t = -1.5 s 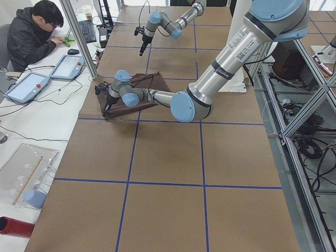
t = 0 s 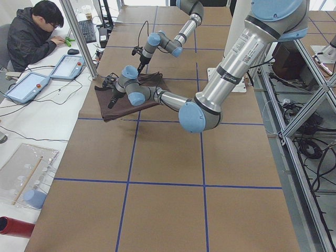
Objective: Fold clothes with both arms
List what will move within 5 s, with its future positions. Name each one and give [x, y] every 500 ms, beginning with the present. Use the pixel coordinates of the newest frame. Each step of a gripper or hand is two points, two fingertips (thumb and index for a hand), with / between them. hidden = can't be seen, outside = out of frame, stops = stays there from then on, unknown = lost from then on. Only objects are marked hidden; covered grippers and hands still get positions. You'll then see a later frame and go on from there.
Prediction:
dark brown cloth: [131, 95] [132, 95] [132, 95] [132, 94] [143, 88] [153, 81] [160, 76] stops
robot's left gripper: [110, 108]/[115, 98] [110, 109]/[116, 100] [110, 109]/[116, 100] [111, 109]/[116, 99] [111, 108]/[117, 99] [114, 105]/[119, 96] [120, 102]/[125, 92] [129, 103]/[135, 92] [131, 103]/[136, 93] stops
robot's right gripper: [137, 74]/[139, 71] [139, 76]/[140, 72] [139, 75]/[140, 74] [142, 72]/[142, 72] [160, 66]/[160, 66] [173, 60]/[173, 60] [176, 60]/[176, 57] [183, 63]/[181, 56] [189, 66]/[187, 60] [191, 66]/[189, 63] [190, 65]/[190, 64]

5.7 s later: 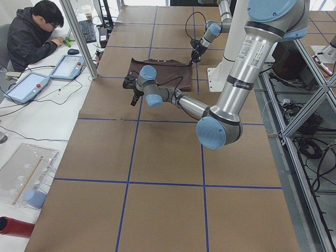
human hand on the left: [61, 40]/[64, 41] [59, 39]/[62, 40] [57, 37]/[60, 38] [55, 36]/[58, 37] [54, 36]/[58, 36] stops
human hand on the right: [60, 38]/[64, 39] outside outside outside outside outside [53, 33]/[49, 38] stops
robot's right gripper: [190, 65]/[190, 64] [190, 64]/[190, 64] [189, 62]/[189, 61] [191, 59]/[191, 59] [192, 60]/[191, 56] [188, 62]/[186, 55] [186, 63]/[184, 55] [184, 61]/[181, 53] [183, 61]/[181, 52] [181, 58]/[178, 49] [177, 53]/[175, 45]

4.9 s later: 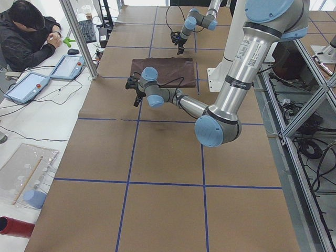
robot's left gripper: [136, 105]/[141, 95] [142, 98]/[146, 86] [162, 91]/[164, 80] [182, 91]/[179, 81] [189, 87]/[187, 81] [192, 88]/[190, 81] [194, 88]/[192, 81] [195, 88]/[192, 82] [195, 87]/[192, 81] [194, 87]/[192, 81] [193, 84]/[193, 84]
robot's right gripper: [178, 54]/[175, 46] [176, 52]/[174, 46] [176, 48]/[176, 45] stops

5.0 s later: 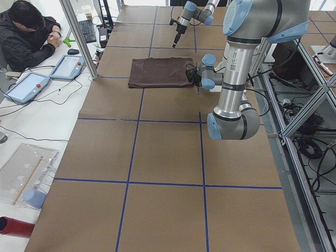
dark brown cloth: [162, 73] [162, 73] [162, 73] [162, 73] [162, 73] [162, 73] [162, 73] [162, 73] [166, 74] [169, 74] [172, 75]
robot's left gripper: [193, 84]/[193, 84] [193, 83]/[193, 83] [193, 83]/[193, 82] [193, 83]/[193, 82] [193, 83]/[193, 82] [193, 83]/[193, 82] [193, 83]/[193, 82] [193, 83]/[193, 82] [192, 79]/[192, 79] [193, 66]/[193, 66] [198, 61]/[197, 60]
robot's right gripper: [173, 47]/[174, 45] [174, 51]/[177, 49] [178, 57]/[183, 54] [186, 62]/[191, 58] [189, 64]/[193, 59] [188, 65]/[193, 60] [188, 65]/[191, 62] [189, 64]/[189, 64] [187, 63]/[187, 63] [189, 54]/[189, 54] [196, 44]/[196, 44]

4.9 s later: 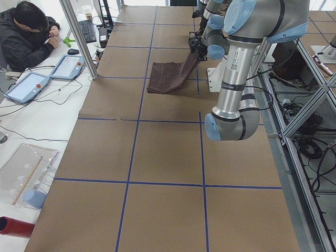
dark brown cloth: [172, 75] [170, 75] [168, 76] [167, 76] stops
human hand on the right: [51, 33]/[53, 36] [51, 33]/[54, 36] [51, 34]/[54, 37] [52, 34]/[54, 37] [52, 34]/[55, 37] [52, 34]/[55, 37] [52, 34]/[56, 38] [52, 35]/[56, 39] [54, 35]/[58, 39] stops
robot's left gripper: [198, 60]/[198, 60] [183, 64]/[182, 64] [163, 71]/[163, 71] [155, 79]/[155, 79] [153, 82]/[153, 82] [153, 84]/[153, 83] [149, 86]/[150, 80] [147, 88]/[149, 78] stops
robot's right gripper: [196, 44]/[196, 44] [188, 47]/[188, 47] [171, 53]/[171, 53] [160, 61]/[161, 61] [156, 63]/[156, 62] [155, 63]/[155, 62] [153, 65]/[157, 61] [158, 70]/[162, 63] [157, 71]/[160, 64] [146, 63]/[150, 56] [138, 52]/[142, 46]

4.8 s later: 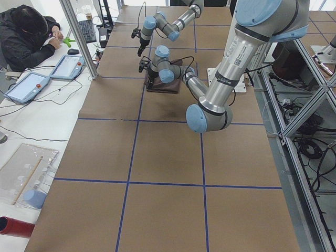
robot's left gripper: [148, 89]/[149, 79] [149, 89]/[150, 80] [152, 88]/[153, 78] [151, 88]/[152, 79] [148, 90]/[149, 81] [140, 92]/[141, 83] [140, 89]/[141, 80] [149, 88]/[150, 79] [151, 88]/[152, 79] [151, 91]/[153, 82] [148, 92]/[150, 84]

